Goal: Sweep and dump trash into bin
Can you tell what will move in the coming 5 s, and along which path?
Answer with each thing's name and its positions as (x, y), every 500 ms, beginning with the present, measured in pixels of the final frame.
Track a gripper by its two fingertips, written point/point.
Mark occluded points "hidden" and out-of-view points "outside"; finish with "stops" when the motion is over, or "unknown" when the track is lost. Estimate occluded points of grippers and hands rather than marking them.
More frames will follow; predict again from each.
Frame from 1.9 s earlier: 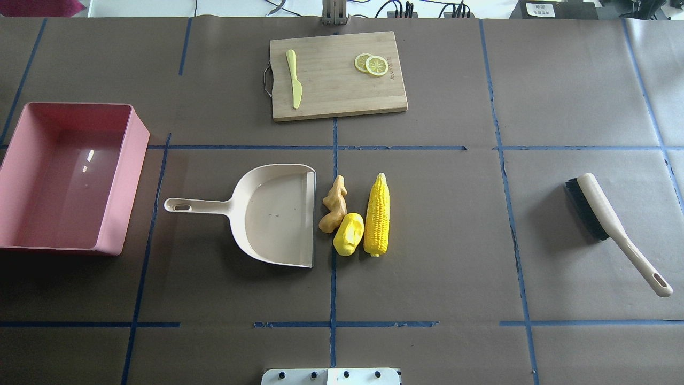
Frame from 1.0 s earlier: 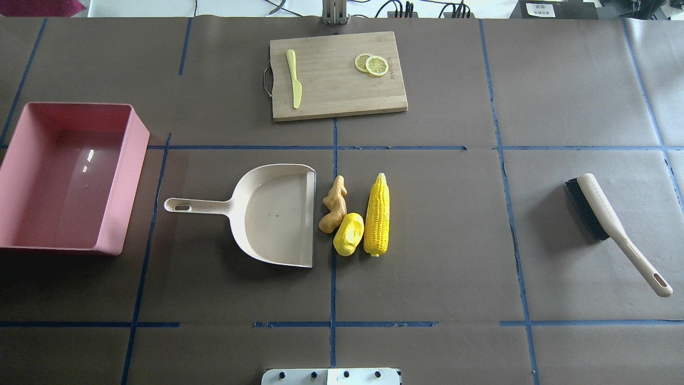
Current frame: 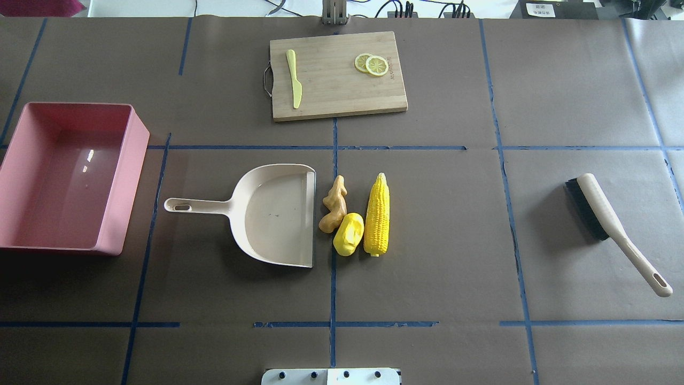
beige hand brush with black bristles: (611, 225) (611, 225) (611, 225) (611, 225) (611, 225) (611, 225) (611, 225) (614, 222) (614, 219) (606, 214) (581, 202)
robot's left gripper: outside outside (33, 87)/(58, 120) (63, 101)/(84, 136) (73, 109)/(93, 143) (77, 111)/(96, 146) (77, 112)/(96, 147) (78, 113)/(98, 147) (94, 118)/(111, 154) (141, 138)/(151, 180) (179, 181)/(178, 224)
robot's right gripper: outside outside outside (658, 210)/outside (624, 242)/(665, 242) (615, 256)/(656, 253) (610, 259)/(643, 257) (618, 258)/(629, 257) (612, 254)/(623, 253) (604, 250)/(615, 249) (575, 235)/(587, 235)

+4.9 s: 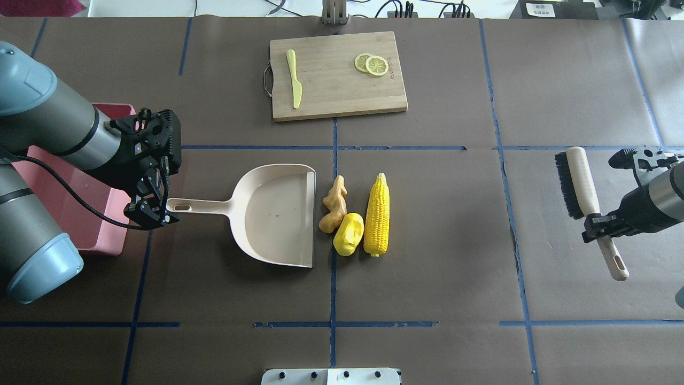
beige hand brush with black bristles: (587, 204) (566, 196) (549, 195) (540, 195) (540, 195) (540, 195) (537, 195) (524, 197) (504, 200) (467, 219) (450, 227)
robot's left gripper: (172, 174)/(173, 217) (191, 179)/(190, 220) (194, 181)/(193, 220) (201, 192)/(199, 231) (205, 195)/(202, 234) (204, 198)/(201, 234) (199, 202)/(198, 219) (197, 202)/(196, 216) (198, 203)/(197, 217) (200, 207)/(199, 221) (200, 209)/(199, 223)
robot's right gripper: (584, 240)/(595, 239) (559, 229)/(570, 230) (537, 229)/(548, 230) (532, 230)/(543, 231) (531, 230)/(542, 231) (531, 230)/(542, 231) (531, 230)/(542, 231) (528, 231)/(540, 233) (496, 235)/(507, 236) (460, 257)/(472, 258) (442, 264)/(454, 264)

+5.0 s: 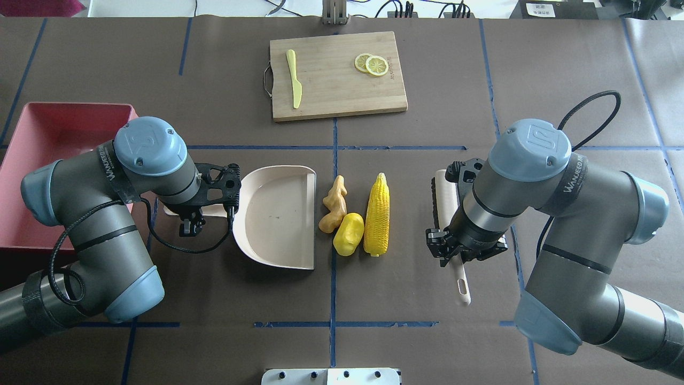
beige dustpan: (264, 216) (267, 214) (268, 213) (269, 214) (272, 215) (275, 218) (278, 220) stops
beige hand brush with black bristles: (450, 227) (447, 238) (436, 255) (407, 250) (371, 244) (337, 242) (313, 244) (310, 237) (316, 226) (323, 216) (340, 202)
tan ginger root: (333, 205) (333, 205) (333, 205) (333, 205) (320, 200) (299, 195) (279, 200) (280, 202) (280, 201) (283, 200) (287, 200)
yellow lemon-like fruit: (348, 234) (348, 234) (348, 234) (348, 234) (325, 239) (294, 244) (274, 240) (273, 236) (273, 236) (276, 237) (280, 238)
yellow corn cob: (377, 216) (377, 216) (377, 216) (374, 215) (350, 216) (319, 217) (298, 218) hidden (305, 215) (308, 214) (315, 213)
robot's left gripper: (200, 209)/(199, 223) (203, 205)/(202, 219) (204, 205)/(203, 219) (204, 205)/(203, 219) (205, 208)/(204, 222) (209, 213)/(208, 227) (210, 215)/(209, 229) (215, 214)/(213, 228) (218, 211)/(216, 225) (221, 213)/(220, 227) (224, 217)/(223, 231)
robot's right gripper: (442, 264)/(454, 264) (442, 269)/(454, 269) (436, 292)/(449, 291) (399, 285)/(411, 284) (369, 281)/(381, 280) (336, 282)/(348, 281) (311, 282)/(324, 280) (305, 276)/(318, 274) (310, 265)/(323, 264) (313, 258)/(326, 257) (329, 246)/(343, 246)

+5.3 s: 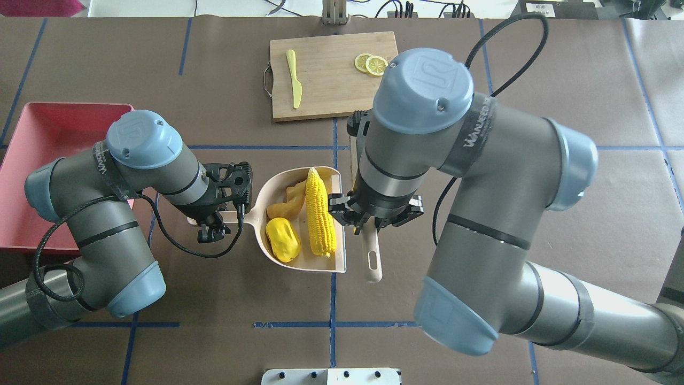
beige dustpan: (290, 218) (295, 197) (248, 174) (180, 154) (80, 145) (0, 133) (0, 137) (0, 139) (0, 145) (0, 150) (0, 152)
beige hand brush with black bristles: (364, 187) (439, 153) (497, 148) (551, 145) (587, 141) (601, 139) (618, 155) (624, 183) (624, 187) (623, 191) (620, 201)
tan ginger root: (290, 201) (292, 180) (244, 158) (178, 138) (111, 134) hidden hidden hidden hidden (24, 156) (33, 163)
yellow lemon-like fruit: (283, 240) (288, 219) (239, 201) (171, 185) (103, 181) hidden hidden hidden hidden (0, 195) (19, 203)
yellow corn cob: (320, 213) (324, 190) (275, 167) (208, 148) (106, 140) (12, 130) (0, 138) (2, 145) (45, 161) (87, 177) (107, 184)
robot's left gripper: (225, 218)/(225, 232) (229, 206)/(229, 219) (203, 186)/(204, 200) (113, 180)/(113, 196) outside outside outside outside outside outside outside
robot's right gripper: (355, 232)/(370, 232) (431, 199)/(446, 200) (499, 189)/(514, 188) (548, 192)/(563, 189) (594, 185)/(609, 182) (606, 184)/(621, 180) (622, 197)/(637, 193) (627, 224)/(640, 221) (628, 233)/(640, 231) (627, 233)/(639, 230) (620, 229)/(631, 227)

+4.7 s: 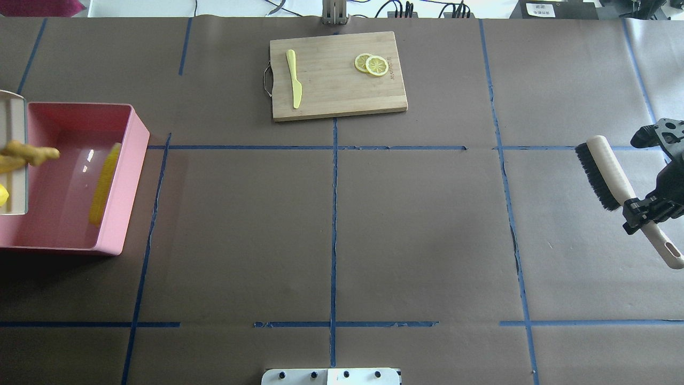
beige dustpan: (0, 153) (0, 151) (0, 149) (0, 148) (0, 147) (0, 147) (0, 147) (0, 150) (22, 142) (102, 159) (189, 205)
beige hand brush with black bristles: (623, 192) (618, 207) (612, 222) (606, 234) (602, 235) stops
tan ginger root: (24, 156) (40, 168) (57, 180) (65, 186) (65, 187) (65, 188) (65, 188) (64, 188) hidden (64, 188) (64, 188)
yellow lemon-like fruit: (0, 195) (35, 209) (69, 224) (87, 231) stops
robot's left gripper: outside outside outside outside outside outside outside outside outside outside (117, 198)/(113, 215)
robot's right gripper: (625, 231)/(637, 229) (612, 231)/(624, 230) (608, 254)/(619, 254) (604, 268)/(615, 269) (599, 269)/(620, 269) (590, 257)/(630, 258) (602, 231)/(642, 233) (640, 190)/(682, 198) (677, 168)/outside outside outside

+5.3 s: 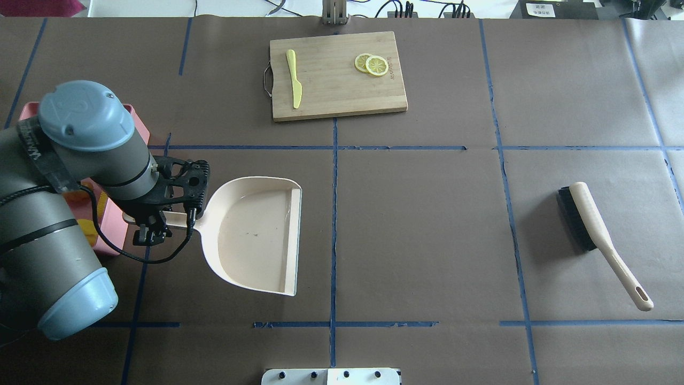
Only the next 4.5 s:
beige dustpan: (237, 233) (255, 225) (259, 220) (262, 215) (264, 212) stops
robot's left gripper: (165, 218)/(161, 234) (192, 214)/(190, 228) (195, 209)/(193, 223) (199, 202)/(197, 216) (203, 201)/(201, 214) (207, 186)/(202, 218) (199, 168)/(196, 207) (173, 138)/(177, 179) (67, 99)/(92, 141) outside/(0, 138)

